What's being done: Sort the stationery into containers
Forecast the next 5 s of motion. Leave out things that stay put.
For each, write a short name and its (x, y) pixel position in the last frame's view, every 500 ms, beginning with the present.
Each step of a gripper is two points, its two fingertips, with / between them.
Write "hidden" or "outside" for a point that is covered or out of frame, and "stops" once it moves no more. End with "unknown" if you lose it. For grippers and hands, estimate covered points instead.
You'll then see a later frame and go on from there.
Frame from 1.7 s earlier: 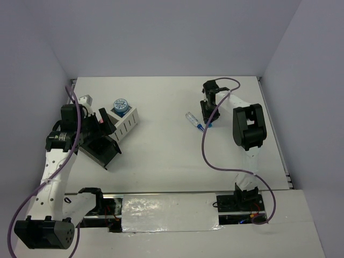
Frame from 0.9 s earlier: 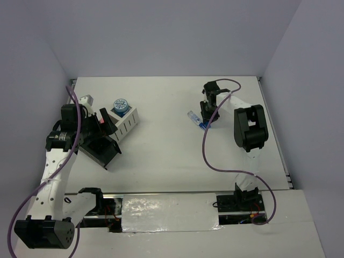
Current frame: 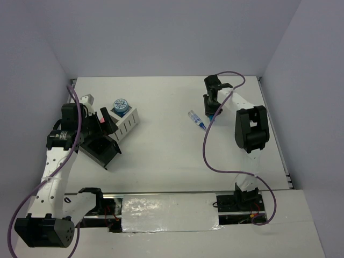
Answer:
black highlighter with blue cap: (209, 111) (170, 109) (154, 110) (146, 110) hidden hidden hidden hidden (81, 135) stops
robot's left gripper: (100, 132)/(117, 127) (126, 111)/(137, 105) (139, 101)/(145, 97) (142, 102)/(144, 101) (118, 100)/(120, 100) (68, 113)/(70, 111) (72, 122)/(74, 120) (69, 126)/(81, 117) (65, 113)/(83, 100) (79, 120)/(98, 111) (87, 123)/(107, 117)
robot's right gripper: (209, 116)/(214, 116) (168, 110)/(173, 108) (157, 117)/(162, 115) (142, 116)/(147, 113) (157, 117)/(173, 111) (170, 122)/(186, 117) (170, 123)/(186, 117) (171, 123)/(186, 116) (179, 121)/(195, 117) (193, 119)/(206, 116) (197, 123)/(202, 122)

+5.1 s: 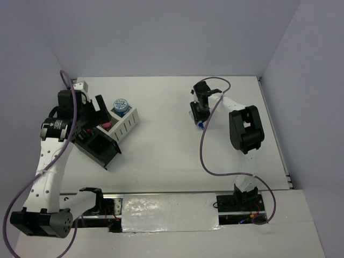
clear bottle with blue cap: (197, 120) (175, 107) (166, 111) (163, 110) (159, 106) (156, 100) (155, 98) (152, 100) (125, 116) (105, 137) (107, 141)
robot's left gripper: (91, 121)/(111, 116) (142, 98)/(152, 94) (157, 97)/(164, 93) (162, 98)/(165, 97) (154, 94)/(156, 91) (150, 89)/(150, 86) (149, 88)/(148, 85) (146, 89)/(146, 87) (68, 75)/(87, 59) (47, 109)/(71, 96) (51, 110)/(75, 98)
robot's right gripper: (196, 123)/(201, 122) (174, 110)/(178, 109) (165, 114)/(168, 114) (161, 112)/(163, 112) (161, 105)/(165, 106) (154, 99)/(159, 100) (152, 100)/(154, 101) (151, 100)/(152, 100) (139, 110)/(144, 110) (107, 140)/(113, 137) (110, 143)/(116, 140)

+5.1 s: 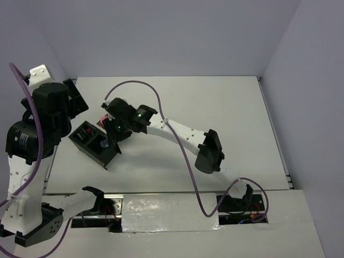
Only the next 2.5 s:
clear bottle with blue cap: (107, 142) (104, 143) (95, 145) (104, 147) (106, 145) (107, 144)
robot's left gripper: (52, 110)/(77, 98) (58, 110)/(83, 100) (60, 109)/(84, 100) (63, 111)/(88, 103) (35, 144)/(61, 134) (32, 164)/(57, 153)
robot's right gripper: (110, 144)/(116, 141) (103, 145)/(118, 138) (99, 139)/(116, 131) (175, 93)/(199, 86) (259, 124)/(279, 124) (241, 135)/(262, 133)

